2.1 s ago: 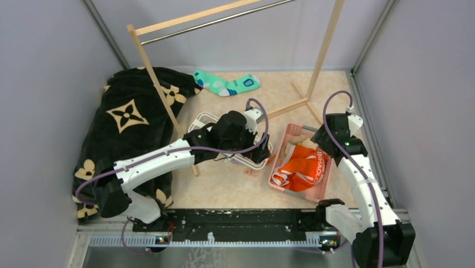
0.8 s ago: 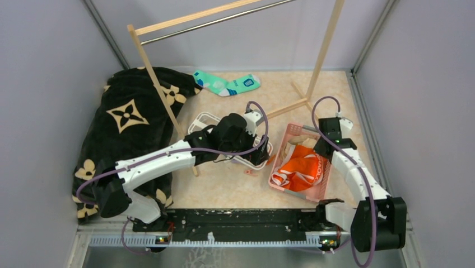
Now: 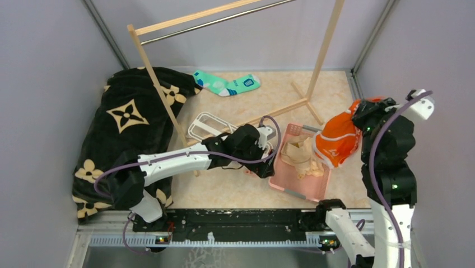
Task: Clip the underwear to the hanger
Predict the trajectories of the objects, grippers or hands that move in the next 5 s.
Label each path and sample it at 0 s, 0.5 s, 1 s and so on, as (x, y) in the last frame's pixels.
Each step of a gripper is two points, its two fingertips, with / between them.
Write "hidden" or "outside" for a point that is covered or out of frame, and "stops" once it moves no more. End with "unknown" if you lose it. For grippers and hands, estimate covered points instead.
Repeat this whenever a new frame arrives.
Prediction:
orange boxer underwear: (342, 134) (343, 128) (355, 120) (371, 119) (348, 122) (307, 123) (308, 124) (308, 126) (303, 127) (283, 136) (236, 177)
white clip hanger: (230, 141) (230, 141) (230, 141) (230, 141) (230, 141) (230, 141) (230, 141) (239, 123) (246, 107) stops
pink plastic basket: (302, 163) (302, 163) (313, 162) (335, 158) (343, 155) stops
beige garment: (302, 155) (302, 155) (310, 156) (326, 151) (332, 148) (332, 148) (332, 148) (332, 148) (332, 148) (332, 148) hidden
wooden clothes rack: (236, 87) (236, 87) (236, 87) (236, 87) (236, 87) (236, 87) (236, 87) (238, 80) (243, 72) stops
robot's left gripper: (260, 163)/(274, 174) (251, 165)/(266, 178) (266, 166)/(280, 182) (306, 162)/(319, 178) (289, 151)/(303, 169) (235, 174)/(252, 187) (228, 168)/(246, 176) (242, 142)/(258, 151) (241, 121)/(258, 129) (217, 113)/(236, 121) (192, 108)/(215, 116)
robot's right gripper: (364, 100)/(364, 100) (368, 91)/(369, 92) (378, 86)/(378, 86) (410, 78)/(411, 79) (376, 71)/(377, 71) (321, 85)/(322, 85) (318, 91)/(319, 91) (318, 92)/(319, 92) (311, 94)/(311, 94) (267, 119)/(267, 119) (242, 148)/(242, 147)

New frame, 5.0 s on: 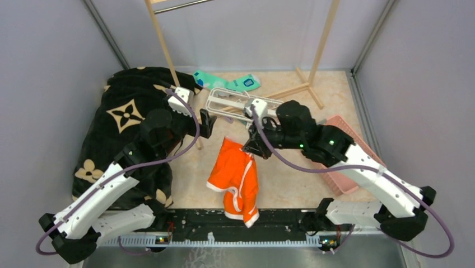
orange boxer underwear: (235, 178) (237, 181) (238, 184) (238, 184) (238, 184) (238, 185) (238, 185) (236, 186) (240, 169) (241, 155) (235, 166)
robot's left gripper: (193, 108)/(215, 116) (196, 122)/(217, 126) (200, 155)/(219, 153) (203, 164)/(218, 161) (213, 158)/(224, 157) (221, 158)/(221, 158) (215, 161)/(215, 161) (214, 161)/(214, 161) (213, 155)/(213, 155) (206, 136)/(206, 136) (192, 141)/(192, 141)
robot's right gripper: (242, 148)/(242, 147) (238, 141)/(247, 132) (262, 162)/(273, 160) (258, 160)/(269, 158) (256, 159)/(268, 157) (261, 165)/(272, 164) (257, 176)/(266, 179) (254, 174)/(259, 177) (262, 170)/(262, 170) (275, 141)/(276, 141) (282, 156)/(282, 156)

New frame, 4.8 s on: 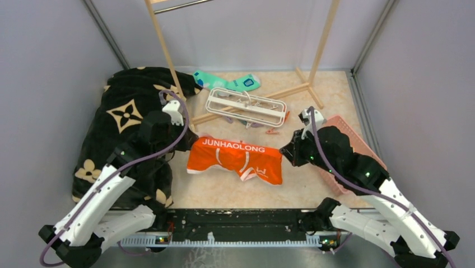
orange boxer underwear: (235, 159) (235, 181) (236, 182) (237, 183) (238, 183) (244, 180) stops
robot's left gripper: (196, 137)/(196, 137) (195, 149)/(195, 149) (205, 137)/(220, 138) (194, 151)/(210, 152) (194, 150)/(211, 151) (195, 146)/(212, 147) (194, 137)/(211, 137) (187, 132)/(206, 132) stops
robot's right gripper: (281, 149)/(282, 148) (279, 163)/(279, 163) (272, 145)/(284, 144) (277, 172)/(287, 174) (270, 168)/(277, 170) (287, 168)/(289, 168) (269, 136)/(278, 133) (249, 119)/(255, 113) (247, 123)/(252, 117) (248, 124)/(252, 118) (250, 124)/(252, 121)

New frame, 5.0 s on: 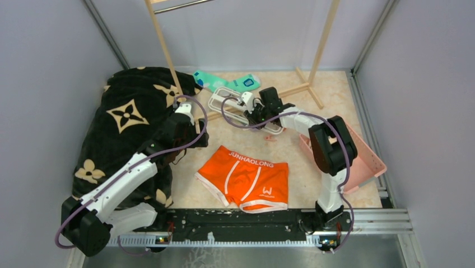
white clip hanger: (247, 111) (252, 109) (254, 109) (253, 113) (255, 113) (253, 109) (248, 98) (254, 107) (259, 130) (260, 134) (260, 136)
robot's left gripper: (188, 136)/(207, 135) (189, 136)/(207, 136) (188, 136)/(207, 136) (188, 136)/(207, 136) (188, 137)/(207, 136) (188, 137)/(206, 137) (186, 136)/(205, 136) (179, 127)/(198, 126) (182, 128)/(202, 128) (196, 133)/(216, 136) (204, 130)/(220, 129)
robot's right gripper: (250, 124)/(252, 122) (254, 117)/(256, 114) (253, 113)/(255, 110) (253, 115)/(259, 106) (255, 103)/(265, 95) (253, 95)/(254, 94) (248, 82)/(249, 81) (255, 90)/(255, 90) (259, 114)/(259, 113) (258, 115)/(258, 114) (256, 117)/(257, 117)

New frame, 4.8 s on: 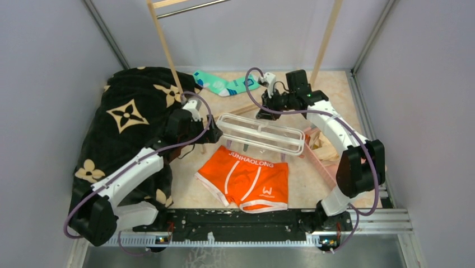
white clip hanger: (260, 135) (259, 138) (258, 138) (257, 132) (252, 122) (244, 134) (246, 135) (248, 135) (248, 135) (254, 136) (257, 136)
pink plastic basket: (342, 155) (341, 154) (341, 154) (341, 154) (338, 154) (341, 155) (341, 155) (341, 155) (347, 153) (354, 148) (357, 146)
beige garment: (332, 148) (330, 147) (330, 147) (330, 147) (328, 147) (329, 148) (330, 148) (330, 148) (337, 146) (345, 142) (348, 140)
robot's left gripper: (204, 132)/(221, 132) (206, 136)/(217, 134) (214, 137)/(221, 135) (215, 135)/(218, 134) (210, 129)/(213, 129) (205, 139)/(209, 138) (208, 140)/(211, 139) (208, 141)/(211, 140) (210, 139)/(212, 138) (218, 141)/(220, 140) (218, 138)/(220, 137)
robot's right gripper: (257, 116)/(257, 115) (256, 120)/(256, 119) (255, 120)/(255, 119) (254, 116)/(254, 115) (246, 106)/(246, 105) (243, 119)/(245, 116) (264, 114)/(275, 108) (279, 126)/(291, 126) (294, 144)/(305, 148) (292, 115)/(305, 115) (229, 153)/(234, 139)

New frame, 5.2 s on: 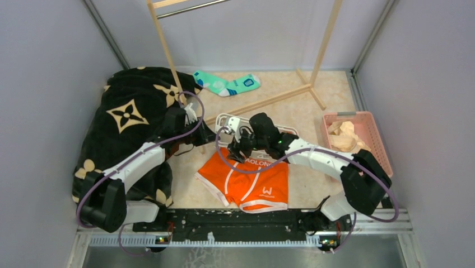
white clip hanger: (257, 136) (257, 136) (259, 140) (265, 140) (271, 138) (274, 137) stops
robot's left gripper: (217, 139)/(220, 138) (217, 139)/(219, 138) (213, 139)/(220, 137) (206, 129)/(220, 131) (211, 129)/(219, 145) (231, 146)/(230, 165) (235, 145)/(234, 164) (239, 148)/(237, 166) (238, 147)/(237, 163) (239, 151)/(237, 167) (241, 153)/(238, 169)
robot's right gripper: (227, 157)/(231, 144) (221, 151)/(224, 139) (224, 150)/(225, 147) (234, 144)/(235, 140) (242, 145)/(243, 141) (248, 147)/(248, 143) stops

